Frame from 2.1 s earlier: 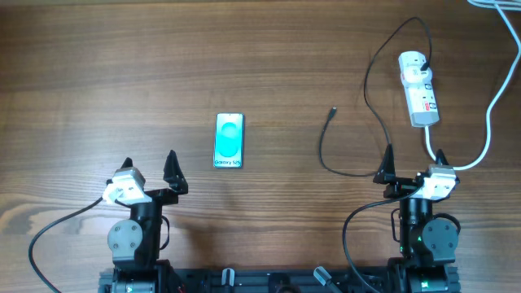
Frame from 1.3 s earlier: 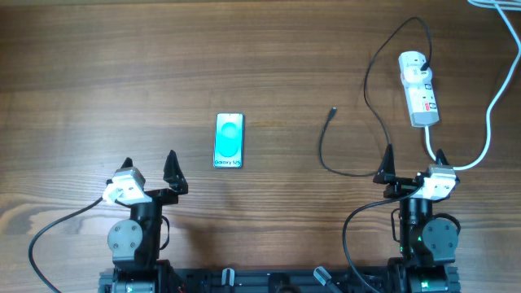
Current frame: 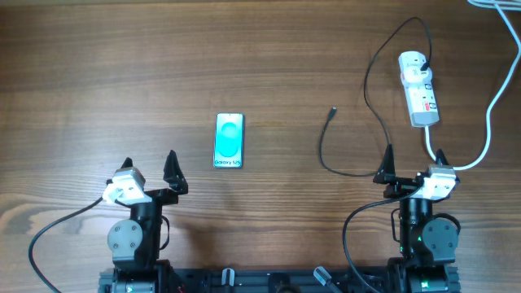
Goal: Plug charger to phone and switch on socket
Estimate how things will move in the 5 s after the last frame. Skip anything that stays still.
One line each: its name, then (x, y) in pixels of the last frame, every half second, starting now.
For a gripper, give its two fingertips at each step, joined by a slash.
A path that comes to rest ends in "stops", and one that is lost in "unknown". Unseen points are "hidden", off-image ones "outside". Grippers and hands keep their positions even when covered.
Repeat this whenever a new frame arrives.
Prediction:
robot's left gripper: (131, 159)/(171, 152) (134, 155)/(175, 151) (133, 126)/(181, 132) (195, 113)/(237, 116) (211, 136)/(248, 139) (210, 138)/(246, 141) (209, 141)/(245, 143) (211, 142)/(239, 143) (210, 147)/(238, 138) (203, 147)/(238, 138) (207, 143)/(236, 137)

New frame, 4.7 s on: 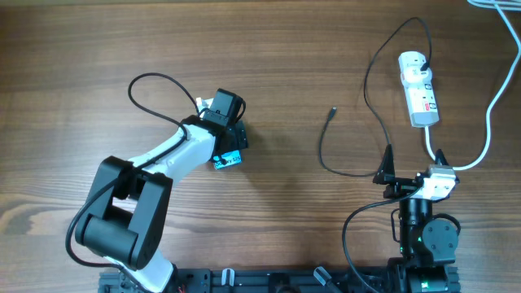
phone with turquoise screen: (222, 140) (225, 140) (227, 142) (240, 137) (253, 132) (264, 127) (271, 121) (278, 115) (263, 111) stops
robot's left gripper: (202, 146)/(237, 138) (214, 142)/(239, 138) (217, 143)/(239, 139) (224, 149)/(246, 145) (228, 133)/(253, 128) (255, 130)/(278, 120) (259, 122)/(279, 107) (270, 121)/(288, 104) (255, 116)/(274, 100) stops
robot's right gripper: (389, 146)/(436, 150) (389, 146)/(436, 150) (389, 146)/(436, 150) (389, 146)/(436, 150) (389, 146)/(436, 150) (370, 150)/(400, 150) (342, 156)/(348, 158) (291, 153)/(316, 156) (277, 141)/(306, 138) (261, 113)/(282, 117) (260, 109)/(274, 114)

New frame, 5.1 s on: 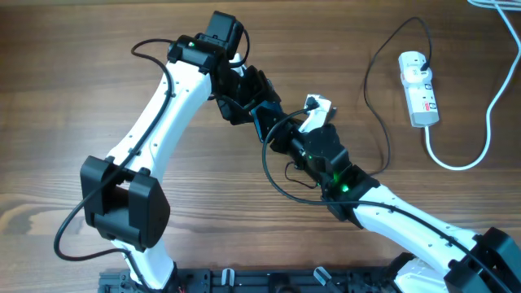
phone with turquoise screen: (262, 111) (262, 111) (262, 111) (263, 113) (263, 114) (267, 119) (267, 110) (266, 104) (264, 101) (267, 99) (273, 96)
robot's left gripper: (256, 116)/(276, 102) (255, 117)/(276, 102) (257, 118)/(278, 103) (257, 119)/(278, 105) (255, 120)/(277, 105) (245, 123)/(278, 99) (166, 112)/(194, 79) (158, 116)/(173, 76) (223, 92)/(240, 65) (253, 103)/(267, 81) (265, 97)/(270, 86)
robot's right gripper: (260, 109)/(273, 114) (263, 112)/(271, 116) (264, 112)/(270, 116) (266, 113)/(269, 115) (267, 115)/(268, 116) (271, 116)/(272, 117) (275, 109)/(275, 111) (275, 115)/(275, 116) (273, 101)/(272, 103) stops

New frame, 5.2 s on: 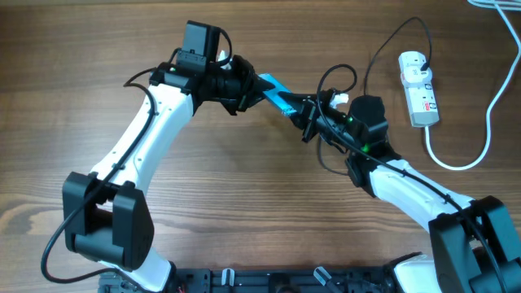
phone with turquoise screen: (275, 94) (277, 94) (231, 101) (230, 103) (232, 96) (242, 61) (254, 62) (250, 62) (245, 60) stops
black charger cable plug: hidden hidden hidden hidden hidden (283, 129) (254, 124) (252, 115) (252, 110) stops
robot's left gripper: (272, 91)/(274, 87) (276, 88)/(276, 87) (226, 94)/(227, 94) (227, 98)/(227, 98) (227, 99)/(227, 98) (243, 46)/(243, 46) (256, 54)/(256, 53) (244, 49)/(244, 49) stops
robot's right gripper: (279, 96)/(279, 97) (279, 93)/(277, 99) (293, 111)/(304, 125) (330, 107)/(349, 117) (326, 116)/(326, 116) (287, 139)/(287, 139) (258, 131)/(258, 131) (255, 115)/(255, 115) (255, 113)/(255, 113) (255, 114)/(255, 114) (251, 117)/(251, 117)

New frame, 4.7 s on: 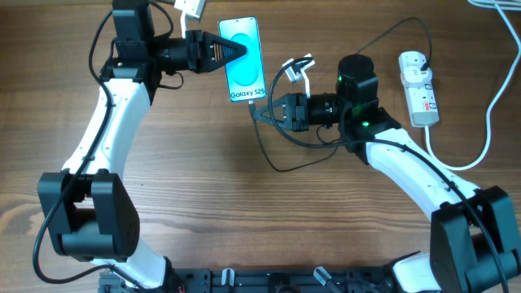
phone with turquoise screen: (242, 59) (242, 59) (242, 59) (241, 59) (240, 56) (238, 53) (229, 49) (217, 45) (212, 43) (216, 44) (225, 47)
black charger cable plug: (252, 107) (249, 109) (248, 108) (249, 107) (249, 104) (249, 100) hidden hidden hidden (264, 130) (253, 115)
robot's left gripper: (244, 50)/(244, 50) (244, 50)/(244, 50) (244, 51)/(244, 50) (243, 50)/(243, 50) (243, 50)/(243, 50) (241, 46)/(241, 46) (234, 40)/(234, 40) (212, 35)/(212, 34) (212, 35)/(212, 34) (214, 34)/(214, 34) (228, 39)/(228, 39)
robot's right gripper: (255, 115)/(255, 115) (251, 117)/(251, 117) (251, 114)/(251, 114) (254, 112)/(254, 112) (254, 112)/(254, 112) (254, 105)/(255, 105) (252, 101)/(252, 101) (317, 122)/(317, 122) (312, 129)/(315, 129) (277, 133)/(277, 133) (252, 118)/(252, 118)

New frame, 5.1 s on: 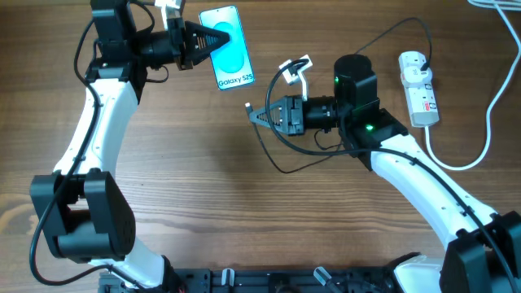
black charger cable plug: (250, 112) (247, 101) (243, 96) (242, 93) (236, 98) (243, 92) stops
robot's right gripper: (251, 117)/(251, 117) (247, 104)/(247, 104) (243, 101)/(243, 101) (242, 99)/(242, 99) (237, 103)/(237, 103) (245, 99)/(245, 99) (241, 101)/(241, 101) stops

